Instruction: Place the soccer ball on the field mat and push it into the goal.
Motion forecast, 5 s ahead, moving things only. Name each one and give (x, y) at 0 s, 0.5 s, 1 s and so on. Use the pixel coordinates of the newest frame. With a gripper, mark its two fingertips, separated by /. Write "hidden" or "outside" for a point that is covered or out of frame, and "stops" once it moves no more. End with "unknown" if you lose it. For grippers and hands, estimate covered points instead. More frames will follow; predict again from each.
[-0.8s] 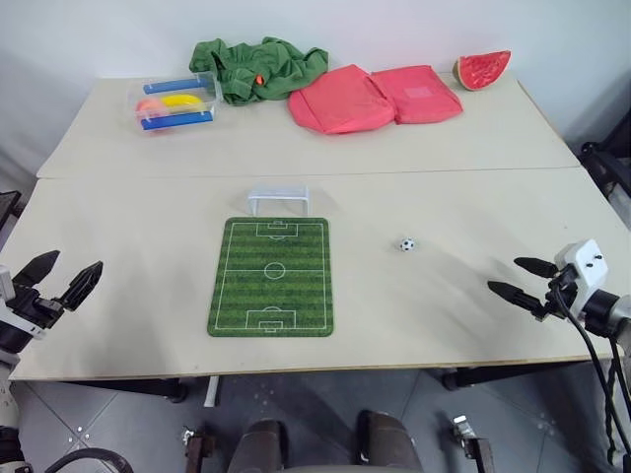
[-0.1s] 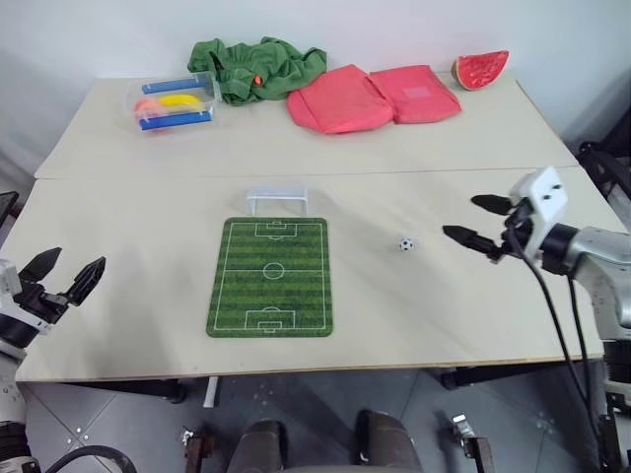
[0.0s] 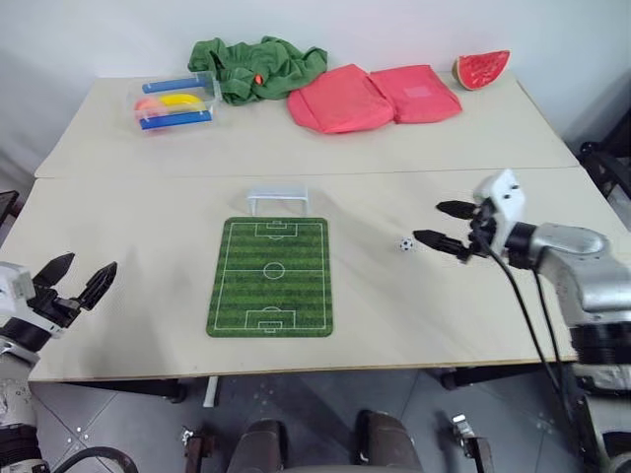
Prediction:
small soccer ball: (406, 244) (389, 244) (372, 243) (321, 263) (291, 290) (261, 316) (260, 315) (259, 316) (259, 320) stops
left gripper: (75, 253)/(116, 262) (93, 255)/(132, 268) (112, 257)/(148, 275) (139, 265)/(170, 291) (143, 276)/(173, 305) (148, 288)/(175, 319) (149, 279)/(176, 310) (147, 273)/(176, 304) (145, 269)/(175, 299) (144, 265)/(174, 294) (143, 261)/(174, 290)
right gripper: (412, 233)/(436, 206) (389, 239)/(406, 217) (366, 246)/(376, 227) (313, 273)/(314, 256) (284, 300)/(284, 283) (256, 326)/(254, 309) (254, 325)/(253, 308) (255, 326)/(252, 309) (255, 330)/(252, 307) (254, 336)/(251, 302) (246, 327)/(241, 294)

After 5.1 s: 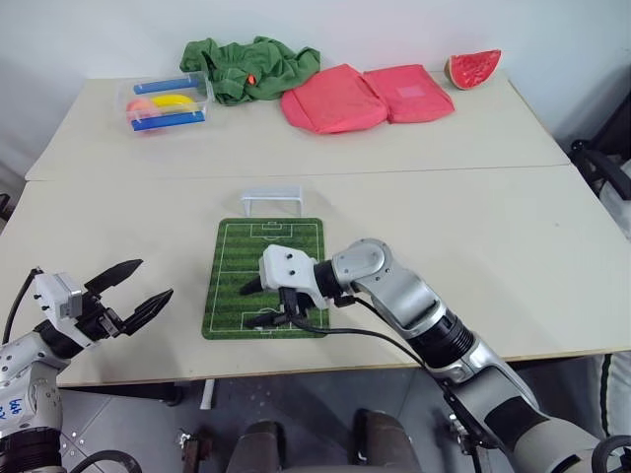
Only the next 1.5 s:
small soccer ball: (257, 323) hidden (258, 317) (276, 196)
left gripper: (143, 260)/(174, 289) (139, 262)/(169, 294) (144, 264)/(172, 296) (139, 245)/(169, 276)
right gripper: (244, 323)/(239, 292) (227, 344)/(227, 339) (247, 334)/(248, 329) (295, 177)/(297, 172)

